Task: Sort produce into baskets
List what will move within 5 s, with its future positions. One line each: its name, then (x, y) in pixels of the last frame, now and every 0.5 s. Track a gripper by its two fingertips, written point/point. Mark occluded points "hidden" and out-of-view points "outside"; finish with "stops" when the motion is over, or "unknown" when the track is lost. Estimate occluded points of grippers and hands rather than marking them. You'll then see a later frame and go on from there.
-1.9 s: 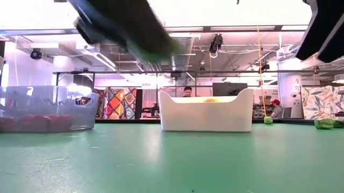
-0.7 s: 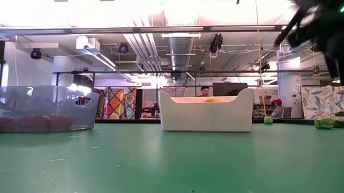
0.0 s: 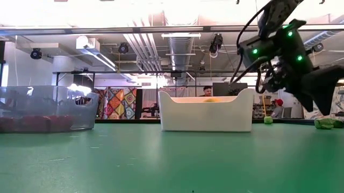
green pepper: (324, 123) (321, 122) (319, 115) (314, 98) (278, 108) (231, 133) (225, 136) (225, 136) hidden hidden hidden
robot's left gripper: outside (87, 3)/outside outside outside outside (145, 16)/outside (196, 73)/(217, 55) (213, 136)/(248, 143) (225, 140)/(229, 141) outside outside
robot's right gripper: (328, 111)/(313, 108) (334, 123)/(321, 120) (322, 114)/(320, 113) outside (266, 89)/(261, 91) (249, 116)/(232, 114) (335, 57)/(287, 64) (331, 48)/(286, 57) (327, 49)/(289, 57) (327, 61)/(291, 64) (309, 72)/(282, 72)

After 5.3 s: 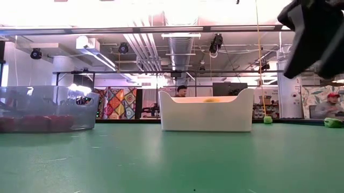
green pepper: (268, 120) (268, 120) (268, 120) (268, 120) (268, 120) (268, 120) (268, 120) (264, 120) (263, 120) hidden (249, 78)
white plastic basket: (206, 113) (206, 113) (206, 113) (208, 113) (215, 113) stops
robot's left gripper: outside outside outside (167, 35)/(176, 19) (166, 33)/(174, 24) (168, 30)/(176, 27) (171, 34)/(180, 32) (170, 35)/(180, 33) (170, 35)/(179, 33) (170, 36)/(179, 35) (175, 19)/(184, 15)
robot's right gripper: (320, 76)/(289, 76) (325, 75)/(311, 67) outside (342, 104)/(332, 101) (332, 116)/(328, 113) (318, 109)/(316, 106) (253, 102)/(265, 102) (262, 119)/(274, 117) (259, 118)/(268, 116) (259, 119)/(265, 118) (249, 92)/(253, 91)

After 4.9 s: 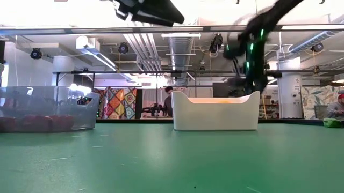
green pepper: hidden (264, 79) (251, 101) (210, 133) (210, 133) (213, 133) (216, 133) (218, 132) hidden hidden hidden
robot's left gripper: (173, 24)/(183, 21) outside outside (169, 37)/(187, 2) (198, 119)/(225, 120) (194, 141)/(208, 149) (212, 141)/(231, 148) (211, 140)/(243, 142) (211, 137)/(225, 139) (143, 58)/(147, 55) outside
robot's right gripper: (253, 100)/(257, 99) (269, 49)/(270, 53) (240, 102)/(237, 102) (223, 110)/(216, 107) (310, 57)/(274, 70) (302, 63)/(270, 69) (306, 72)/(282, 73) (296, 66)/(276, 66) (296, 62)/(277, 62) (302, 66)/(284, 63) (287, 63)/(273, 60)

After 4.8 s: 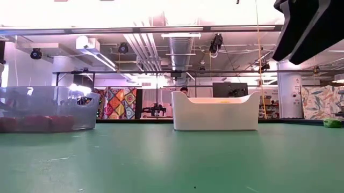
green pepper: (333, 123) (333, 123) (333, 123) (333, 123) (333, 123) (335, 122) (339, 121) (341, 115) (336, 101) (316, 76) (225, 121)
robot's left gripper: outside outside outside outside outside outside outside outside outside outside (127, 4)/outside
robot's right gripper: (294, 63)/(278, 61) (287, 66)/(272, 62) (332, 55)/(311, 51) (287, 70)/(299, 67) (303, 99)/(319, 96) (318, 116)/(334, 111) (335, 123)/outside (333, 116)/(338, 115) (327, 98)/(329, 98) (303, 64)/(301, 70) (217, 101)/(215, 104)

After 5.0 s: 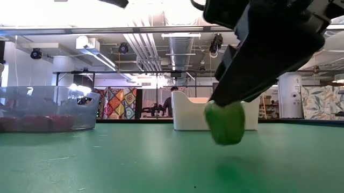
green pepper: (225, 121) (248, 132) hidden hidden hidden hidden hidden hidden hidden hidden hidden
robot's left gripper: (127, 4)/outside (150, 54)/(169, 39) (217, 115)/(261, 124) (247, 142)/(283, 159) (232, 35)/(239, 30) outside outside outside outside (154, 34)/(154, 34) (115, 35)/(115, 35)
robot's right gripper: (217, 101)/(215, 104) (206, 83)/(198, 95) (268, 63)/(253, 73) (286, 63)/(270, 71) (281, 47)/(269, 54) (247, 46)/(240, 50) (248, 48)/(240, 52) (244, 47)/(233, 53) (171, 28)/(171, 28) (232, 48)/(232, 48) (255, 59)/(255, 59)

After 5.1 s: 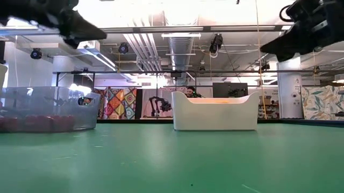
robot's left gripper: (109, 36)/(109, 36) (86, 45)/(86, 45) (90, 49)/(90, 49) (91, 55)/(91, 55) (91, 58)/(91, 58) stops
robot's right gripper: (259, 50)/(259, 50) (270, 55)/(270, 55) (273, 63)/(273, 63) stops

